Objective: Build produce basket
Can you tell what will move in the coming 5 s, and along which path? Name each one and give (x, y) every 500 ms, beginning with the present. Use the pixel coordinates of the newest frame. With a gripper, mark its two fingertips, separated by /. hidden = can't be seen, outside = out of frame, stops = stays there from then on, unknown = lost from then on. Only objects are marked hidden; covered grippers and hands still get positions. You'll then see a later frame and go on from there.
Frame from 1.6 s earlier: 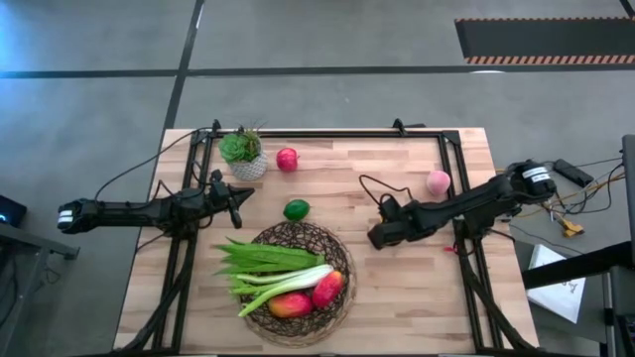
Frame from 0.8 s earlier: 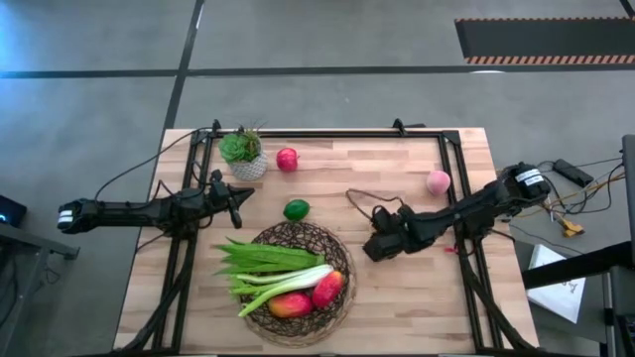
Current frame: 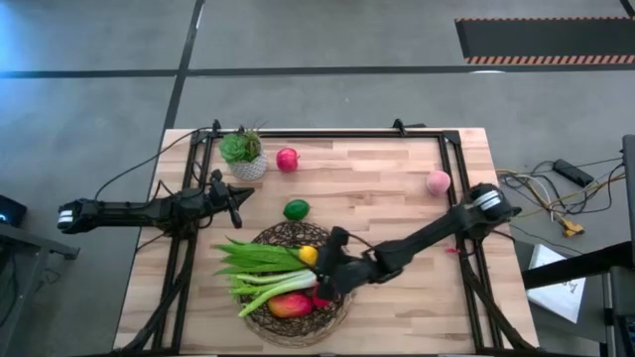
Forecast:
yellow lemon: (310, 256) hidden hidden (328, 260) (328, 260) (328, 260) (328, 260) (328, 260) (328, 260) (328, 260) hidden
robot's right gripper: (306, 263)/(310, 250) (311, 261)/(315, 246) (313, 265)/(318, 242) (359, 235)/(368, 213) (412, 195)/(428, 182) (424, 185)/(440, 173) (426, 182)/(444, 173) (427, 182)/(445, 173) (428, 189)/(445, 176) (408, 194)/(422, 181) (342, 223)/(349, 205)

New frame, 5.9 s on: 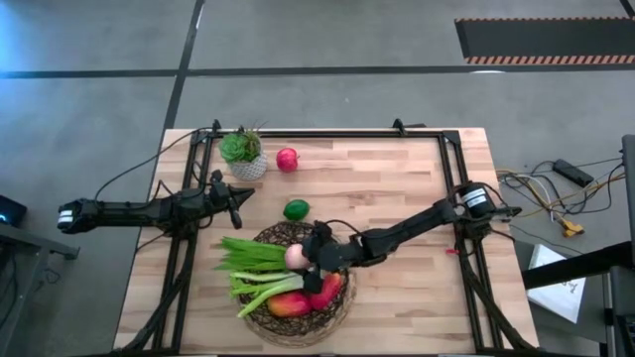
pink peach: (298, 257) (304, 262) (309, 267) (306, 270) (298, 265) (296, 261) (300, 251) (300, 250) (298, 254) (286, 256) (281, 257)
robot's right gripper: (291, 268)/(296, 246) (301, 268)/(305, 241) (308, 278)/(306, 250) (312, 282)/(305, 256) (305, 277)/(299, 257) (296, 269)/(299, 248) (301, 261)/(305, 235) (293, 265)/(299, 241) (298, 267)/(303, 243) (287, 269)/(290, 243) (278, 269)/(280, 243)

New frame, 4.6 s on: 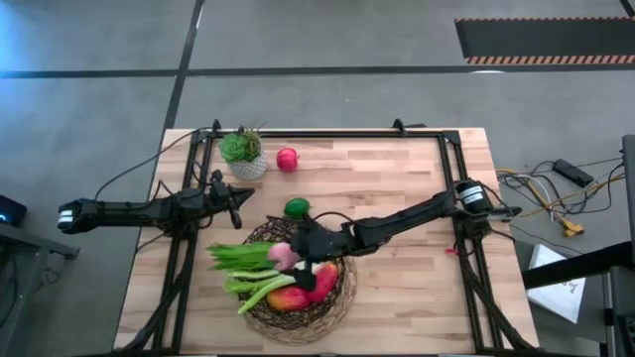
pink peach: (283, 256) (281, 258) (288, 253) (292, 246) (295, 241) (296, 246) (299, 262) (301, 253) (303, 245) (305, 238) (306, 238)
robot's left gripper: (253, 191)/(253, 192) (253, 192)/(253, 192) (253, 192)/(253, 192) (253, 192)/(253, 192) (253, 192)/(253, 192) (253, 192)/(254, 192) (254, 191)/(254, 191) (256, 210)/(256, 211) (279, 231)/(279, 237) (309, 239)/(311, 255) (307, 235)/(308, 241)
robot's right gripper: (281, 269)/(284, 243) (278, 270)/(281, 245) (285, 267)/(287, 241) (287, 259)/(290, 232) (295, 257)/(297, 231) (301, 260)/(297, 234) (299, 275)/(292, 250) (302, 274)/(294, 249) (305, 255)/(301, 233) stops

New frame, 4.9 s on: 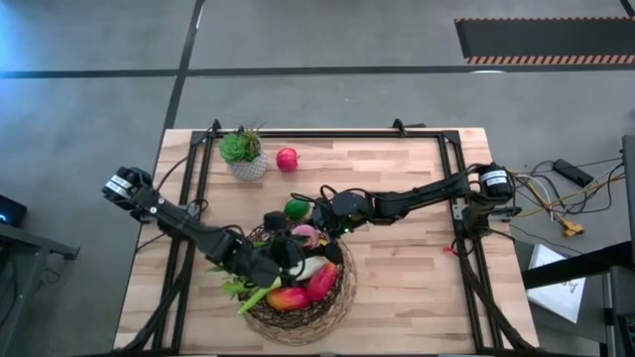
robot's left gripper: (306, 233)/(307, 240) (308, 243)/(308, 243) (306, 245)/(306, 245) (305, 245)/(305, 245) (298, 242)/(298, 242) (296, 236)/(295, 244) (292, 232)/(292, 236) (288, 235)/(288, 235) (276, 232)/(276, 232) (282, 230)/(282, 230) (284, 191)/(285, 193)
robot's right gripper: (303, 253)/(299, 229) (304, 253)/(300, 229) (305, 252)/(302, 229) (306, 251)/(304, 228) (307, 253)/(304, 229) (306, 251)/(303, 227) (306, 250)/(304, 226) (309, 252)/(305, 228) (315, 252)/(312, 227) (332, 252)/(334, 224) (360, 262)/(369, 237)

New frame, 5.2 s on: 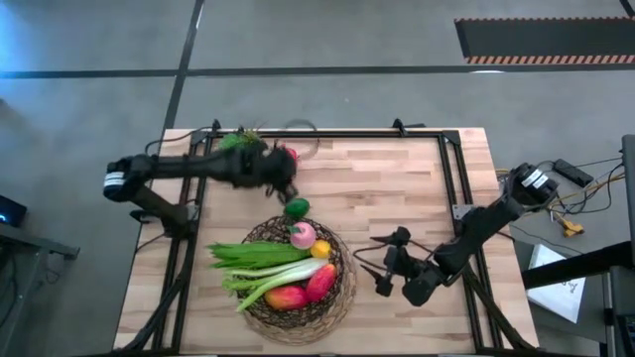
red pomegranate: (287, 160) (286, 163) (285, 166) (282, 170) (275, 177) (268, 183) (268, 183) (266, 182) (258, 184) (249, 187) (240, 190)
robot's left gripper: (281, 166)/(286, 173) (287, 147)/(299, 161) (286, 144)/(299, 158) (283, 152)/(295, 165) (281, 161)/(289, 176) (282, 176)/(284, 179) (283, 174)/(283, 174) (273, 171)/(278, 179) (271, 171)/(274, 188) (273, 174)/(269, 192) (266, 180)/(260, 196)

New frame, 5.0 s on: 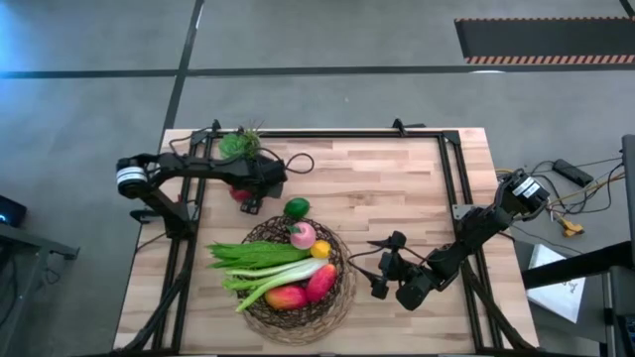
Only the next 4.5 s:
red pomegranate: (240, 190) (220, 187) hidden (225, 182) (222, 180) (219, 178) (216, 177) (217, 179) (230, 184) (257, 192)
robot's left gripper: (266, 180)/(260, 196) (257, 182)/(256, 199) (237, 179)/(241, 196) (214, 178)/(226, 192) (219, 175)/(232, 186) (211, 176)/(225, 186) (207, 174)/(221, 184) (207, 175)/(221, 185) (215, 186)/(229, 195) (229, 183)/(241, 194)

